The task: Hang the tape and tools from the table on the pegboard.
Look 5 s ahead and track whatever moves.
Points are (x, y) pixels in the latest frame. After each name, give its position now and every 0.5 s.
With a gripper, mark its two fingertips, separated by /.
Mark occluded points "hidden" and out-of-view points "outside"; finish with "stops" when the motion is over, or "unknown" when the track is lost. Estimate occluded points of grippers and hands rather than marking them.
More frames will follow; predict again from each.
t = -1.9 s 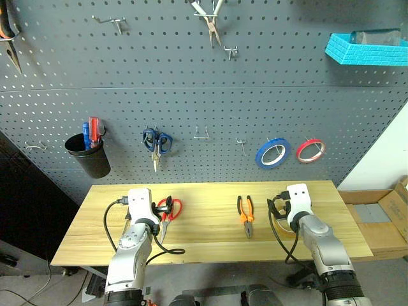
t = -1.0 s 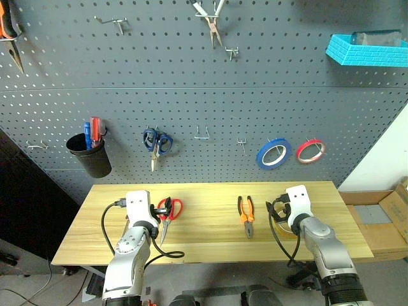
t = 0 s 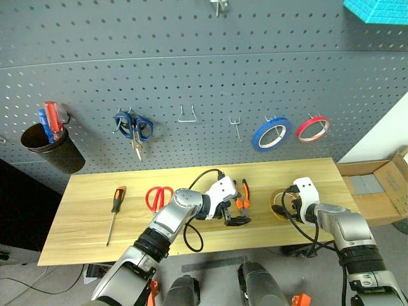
yellow tape roll: (285, 203) (285, 201) (286, 200) (275, 179) (265, 157) (252, 151) (243, 156) (241, 151) (236, 147) (235, 137) (236, 134)
orange and black pliers: (242, 201) (242, 198) (243, 198) (244, 203) (244, 208) (246, 212) (245, 214) (245, 215) (242, 210) (241, 203) (241, 200)
red-handled scissors: (157, 207) (156, 203) (157, 203) (160, 207) (162, 211) (166, 214) (166, 216) (165, 217) (163, 214) (158, 208) (158, 205)
orange and black screwdriver: (115, 212) (113, 208) (114, 207) (119, 209) (123, 212) (129, 215) (128, 217) (128, 217) (124, 216) (117, 212) (116, 209)
left gripper: (252, 220)/(240, 194) (254, 217)/(245, 192) (251, 215)/(241, 189) (239, 203)/(223, 182) (226, 191)/(205, 174) (218, 178)/(194, 164) (221, 173)/(197, 159) (225, 174)/(202, 159) (218, 216)/(199, 198) (209, 221)/(191, 202) (206, 221)/(187, 203)
right gripper: (272, 207)/(296, 201) (267, 206)/(291, 200) (274, 204)/(280, 200) (263, 188)/(268, 183) (252, 172)/(256, 166) (240, 170)/(244, 163) (233, 173)/(238, 167) (232, 180)/(243, 161) (238, 201)/(253, 184) (236, 198)/(258, 190) (235, 194)/(256, 189)

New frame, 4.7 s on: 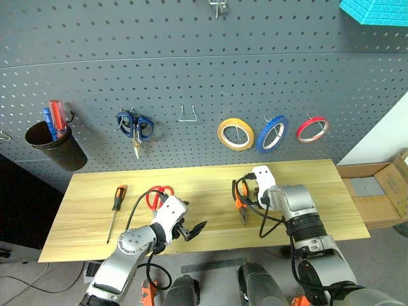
yellow tape roll: (236, 135) (236, 133) (237, 132) (239, 132) (246, 133) (252, 132) (248, 131) stops
orange and black pliers: (241, 201) (241, 200) (242, 199) (237, 190) (210, 150) (193, 97) (199, 73) (197, 105) (193, 106) stops
red-handled scissors: (158, 206) (158, 205) (158, 203) (159, 202) (163, 201) stops
orange and black screwdriver: (116, 210) (116, 209) (116, 207) (117, 206) (121, 203) stops
left gripper: (207, 221)/(189, 202) (205, 222)/(186, 204) (203, 223)/(184, 205) (203, 222)/(183, 205) (207, 218)/(184, 202) (206, 194)/(180, 181) (207, 165)/(181, 154) (206, 166)/(180, 155) (195, 175)/(169, 166) (170, 209)/(138, 207) (170, 214)/(139, 211)
right gripper: (235, 196)/(259, 189) (235, 194)/(255, 189) (234, 191)/(250, 188) (228, 183)/(243, 179) (199, 150)/(218, 136) (181, 100)/(205, 81) (183, 74)/(210, 55) (183, 106)/(203, 86) (198, 133)/(219, 106) (198, 197)/(207, 164) (202, 222)/(202, 188)

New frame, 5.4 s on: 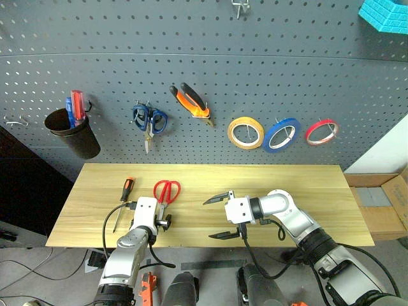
yellow tape roll: (246, 133) (246, 133) (245, 133) (247, 135) (252, 139) (251, 145) (249, 146) (248, 141) (246, 136) (245, 130) (247, 124)
orange and black pliers: (193, 105) (195, 104) (194, 104) (196, 105) (203, 109) (205, 116) (205, 118) (200, 113) (196, 107) (191, 100) (189, 90)
red-handled scissors: (165, 200) (167, 198) (168, 196) (168, 191) (171, 178) (148, 142) (152, 152) (150, 143) (148, 134) (142, 125) (137, 118)
orange and black screwdriver: (124, 201) (124, 201) (123, 201) (125, 201) (129, 201) (133, 205) (132, 207) (129, 205) (125, 203) (121, 200) (121, 195)
left gripper: (171, 215)/(142, 212) (171, 207)/(152, 204) (164, 206)/(158, 204) (163, 202)/(157, 200) (162, 191)/(157, 189) (139, 156)/(134, 154) (145, 168)/(140, 166) (142, 176)/(128, 174) (140, 185)/(116, 183) (139, 191)/(109, 188) (139, 184)/(111, 181)
right gripper: (208, 236)/(203, 204) (208, 233)/(203, 202) (209, 229)/(204, 199) (205, 216)/(205, 186) (199, 190)/(209, 161) (195, 182)/(207, 152) (197, 179)/(208, 150) (187, 185)/(198, 156) (177, 191)/(188, 162) (172, 195)/(183, 166) (174, 195)/(185, 167)

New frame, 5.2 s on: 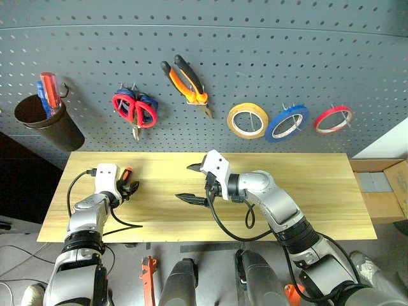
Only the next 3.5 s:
yellow tape roll: (248, 121) (249, 120) (249, 129) (248, 133) (244, 133) (244, 133) (246, 136) (244, 140)
orange and black pliers: (189, 87) (189, 85) (197, 95) (198, 102) (195, 103) (195, 103) (199, 107) (200, 113)
red-handled scissors: (135, 115) (134, 114) (146, 120) (150, 124) (148, 126) (148, 126) (153, 128) (156, 133)
orange and black screwdriver: (121, 193) (122, 194) (55, 108) (48, 61) (58, 89) (68, 114) (79, 116) (87, 121)
left gripper: (138, 182)/(112, 178) (131, 186)/(121, 183) (63, 100)/(48, 96) (55, 56)/(40, 54) (61, 70)/(46, 69) (80, 93)/(49, 94) (134, 141)/(87, 140) (178, 190)/(144, 188)
right gripper: (175, 195)/(186, 168) (180, 187)/(192, 160) (178, 158)/(194, 130) (162, 129)/(186, 104) (163, 125)/(188, 102) (175, 136)/(197, 112) (205, 163)/(228, 144) (231, 182)/(260, 173)

